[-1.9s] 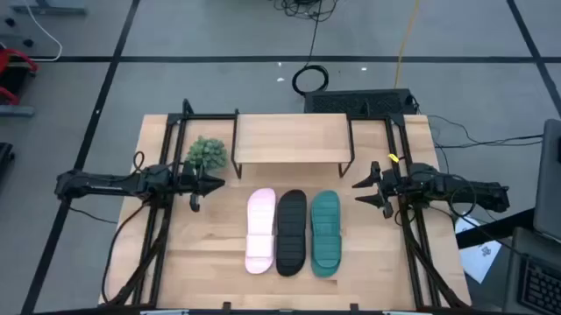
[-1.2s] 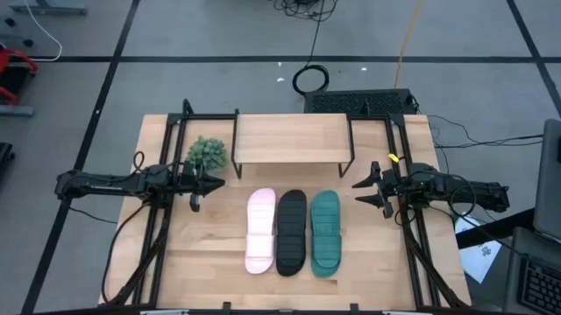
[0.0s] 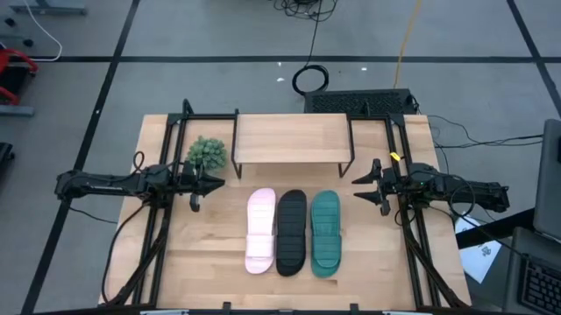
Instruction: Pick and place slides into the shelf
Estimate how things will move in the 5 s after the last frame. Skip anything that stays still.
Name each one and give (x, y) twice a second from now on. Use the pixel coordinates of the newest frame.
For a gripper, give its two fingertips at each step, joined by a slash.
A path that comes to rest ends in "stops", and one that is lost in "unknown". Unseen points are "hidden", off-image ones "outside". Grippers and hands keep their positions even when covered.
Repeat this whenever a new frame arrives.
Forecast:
robot's left gripper: (225, 181)/(225, 182) (225, 177)/(225, 178) (224, 177)/(224, 178) (216, 168)/(216, 169) (193, 161)/(194, 162) stops
robot's right gripper: (354, 194)/(353, 184) (357, 189)/(355, 179) (363, 184)/(359, 174) (370, 180)/(366, 170) (366, 195)/(368, 189) (346, 215)/(349, 210) (340, 210)/(342, 206) (338, 198)/(342, 194) (335, 197)/(339, 193) (330, 202)/(334, 198) (328, 205)/(331, 202)

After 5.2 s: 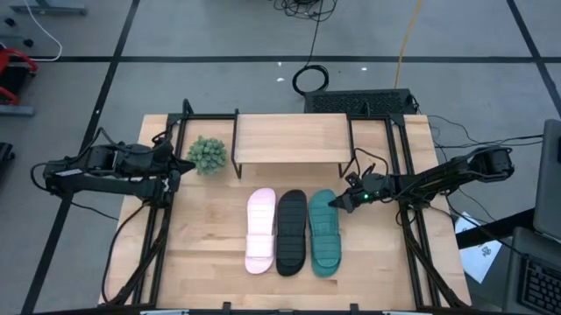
teal slide sandal: (324, 233) (325, 232) (325, 232) (328, 230) (332, 220) (332, 198) (322, 166) (311, 142) (300, 134) (296, 132) (294, 131)
robot's right gripper: (328, 204)/(330, 203) (328, 203)/(329, 202) (330, 202)/(331, 201) (334, 199)/(334, 198) (337, 190)/(336, 190) (348, 165)/(347, 164) (336, 136)/(336, 135) (320, 104)/(320, 104) (311, 98)/(311, 98) (306, 98)/(306, 99) (303, 97)/(303, 97)

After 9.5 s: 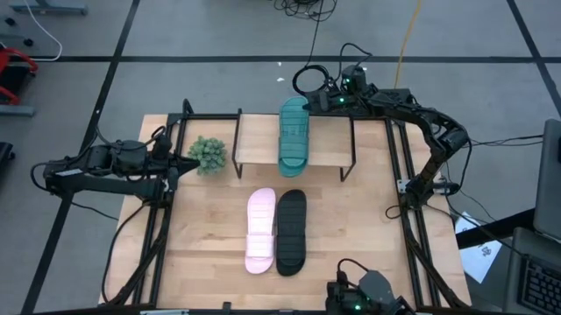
robot's right gripper: (303, 106)/(306, 107) (304, 103)/(306, 104) (308, 97)/(310, 99) (328, 72)/(329, 73) (345, 126)/(341, 121) (336, 210)/(333, 205) (324, 218)/(324, 213) (315, 214)/(317, 209) (314, 207)/(316, 204) (310, 208)/(315, 204) (303, 203)/(309, 199)

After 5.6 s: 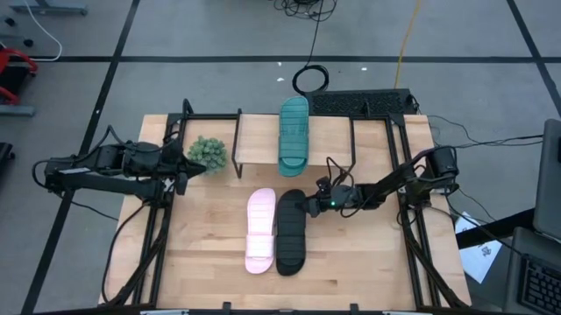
black slide sandal: (291, 233) (290, 232) (289, 232) (291, 237) (296, 234) (303, 230) (313, 223) (332, 207) (341, 187) (342, 156) (340, 124)
robot's right gripper: (294, 204)/(300, 200) (295, 203)/(298, 201) (296, 204)/(297, 202) (296, 208)/(297, 207) (303, 206)/(304, 205) (310, 201)/(311, 200) (320, 194)/(320, 193) (348, 172)/(348, 171) (357, 158)/(356, 157) (359, 122)/(358, 122) (355, 86)/(355, 87)

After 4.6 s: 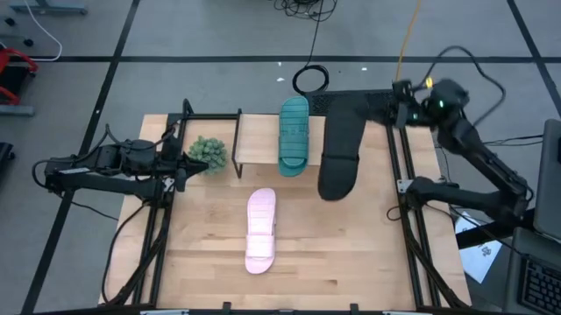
black slide sandal: (342, 147) (340, 118) (337, 122) (333, 126) (331, 128) (331, 129) (330, 130) stops
robot's right gripper: (359, 110)/(358, 110) (355, 82)/(354, 82) (348, 88)/(347, 89) (345, 92)/(344, 92) (341, 94)/(340, 95) (340, 95)/(340, 96) (339, 97)/(339, 98) stops

